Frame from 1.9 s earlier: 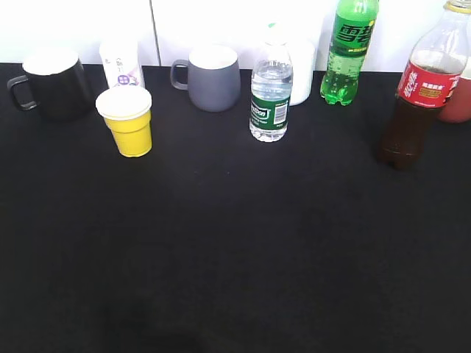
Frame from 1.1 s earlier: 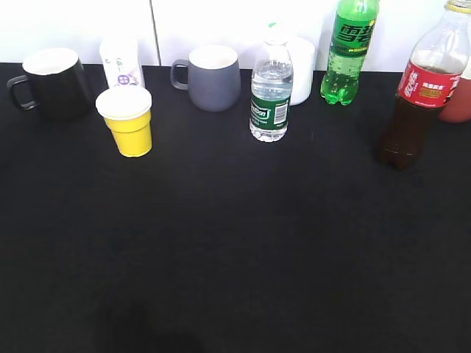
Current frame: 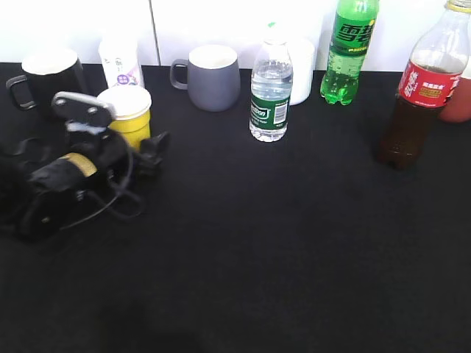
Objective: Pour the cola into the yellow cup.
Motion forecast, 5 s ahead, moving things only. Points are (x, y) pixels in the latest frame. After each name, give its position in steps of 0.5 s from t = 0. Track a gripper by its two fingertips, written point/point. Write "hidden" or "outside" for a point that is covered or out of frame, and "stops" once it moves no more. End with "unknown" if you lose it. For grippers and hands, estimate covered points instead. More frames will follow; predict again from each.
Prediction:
yellow paper cup: (127, 121) (125, 123) (179, 159) (179, 159) (179, 160) (182, 162) (185, 165) (269, 124) (310, 139) (306, 131) (306, 131)
cola bottle with red label: (425, 88) (425, 88) (425, 88) (425, 88) (425, 88) (428, 88) (433, 88) (436, 54) (426, 51) (420, 56) (418, 53)
robot's left gripper: (131, 132)/(167, 141) (135, 135)/(159, 143) (203, 171)/(219, 192) (203, 171)/(219, 192) (203, 171)/(219, 193) (203, 172)/(219, 193) (203, 174)/(218, 196) (289, 128)/(310, 152) (310, 148)/(333, 171) stops
robot's right gripper: outside outside outside outside (408, 144)/(452, 144) (393, 109)/(434, 108) (398, 111)/(425, 111) (415, 72)/(448, 53) (418, 68)/(446, 35) (435, 64)/(456, 30) (439, 55)/(459, 21)

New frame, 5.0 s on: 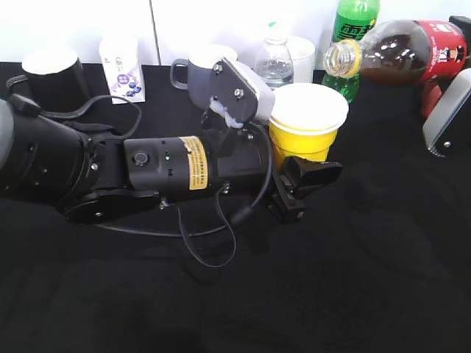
yellow paper cup: (306, 131) (306, 131) (306, 131) (306, 131) (306, 131) (301, 126) (261, 101) (164, 81) (151, 108) (150, 114) (150, 115)
cola bottle with red label: (418, 53) (417, 53) (420, 45) (422, 40) (424, 37) (434, 32) (446, 33) (445, 33) (444, 39) (444, 40) (412, 60)
robot's left gripper: (310, 149)/(333, 171) (310, 149)/(333, 171) (310, 149)/(333, 171) (311, 148)/(334, 170) (311, 148)/(334, 170) (313, 145)/(337, 168) (274, 118)/(296, 135) (170, 98)/(190, 109) (160, 125)/(180, 133) (148, 128)/(177, 139) (120, 155)/(151, 166)
robot's right gripper: (440, 55)/(459, 21) (440, 54)/(459, 20) (442, 46)/(460, 12) (447, 32)/outside (447, 30)/outside (438, 31)/outside (417, 54)/(447, 46) (418, 54)/(448, 45) (413, 61)/(443, 53) (416, 64)/(445, 58) (379, 95)/(403, 92)

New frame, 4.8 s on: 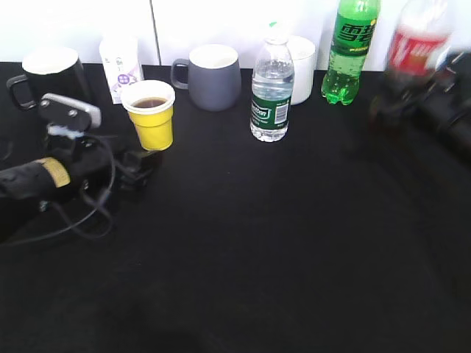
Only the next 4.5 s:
cola bottle with red label: (414, 57) (410, 63) (407, 69) (404, 76) stops
robot's left gripper: (128, 147)/(159, 157) (113, 131)/(145, 143) (52, 154)/(92, 160) outside outside stops
robot's right gripper: (386, 79)/(411, 77) (373, 106)/(410, 102) (412, 144)/(456, 140) outside outside stops

